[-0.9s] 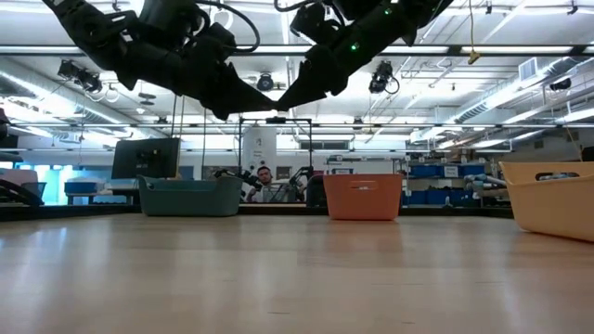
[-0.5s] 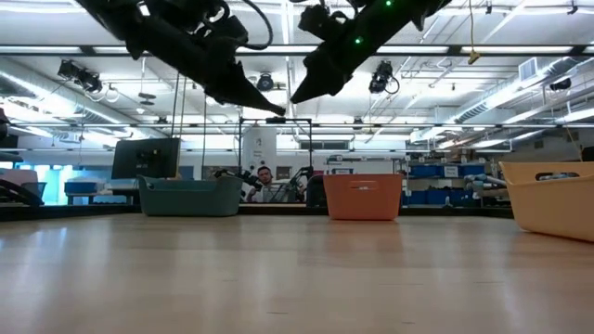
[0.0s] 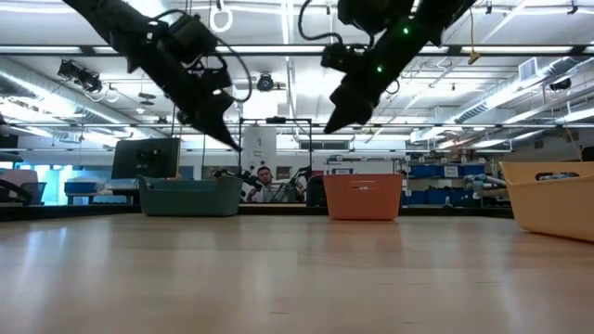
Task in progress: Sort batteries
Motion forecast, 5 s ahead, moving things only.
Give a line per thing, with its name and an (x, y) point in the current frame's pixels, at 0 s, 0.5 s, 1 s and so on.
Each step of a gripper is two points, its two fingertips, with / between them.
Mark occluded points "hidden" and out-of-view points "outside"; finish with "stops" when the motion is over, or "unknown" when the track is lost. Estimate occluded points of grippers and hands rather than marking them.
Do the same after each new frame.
robot's left gripper: (231, 143)/(233, 143) (201, 190)/(203, 190) (199, 203)/(202, 204) (199, 196)/(207, 198) (228, 139)/(228, 139) (225, 100)/(225, 100) (220, 94)/(220, 94) (221, 82)/(220, 82) (218, 80)/(218, 80) (191, 89)/(190, 89) (165, 97)/(165, 97)
robot's right gripper: (326, 131)/(329, 127) (327, 135)/(327, 135) (329, 138)/(330, 137) (329, 138)/(330, 137) (336, 162)/(336, 162) (327, 161)/(327, 161) (379, 94)/(378, 94) (449, 82)/(448, 82) (458, 95)/(458, 95) (457, 105)/(457, 106) (456, 102)/(456, 102)

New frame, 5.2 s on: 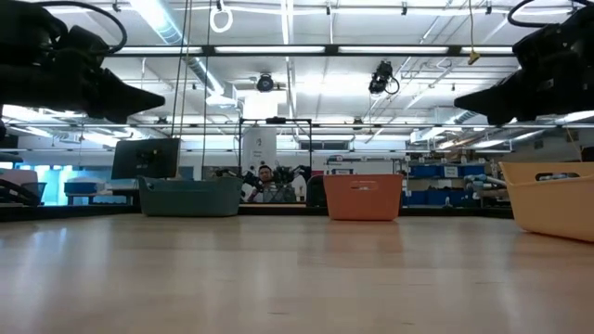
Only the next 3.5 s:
robot's right gripper: (455, 105)/(455, 105) (448, 122)/(448, 122) stops

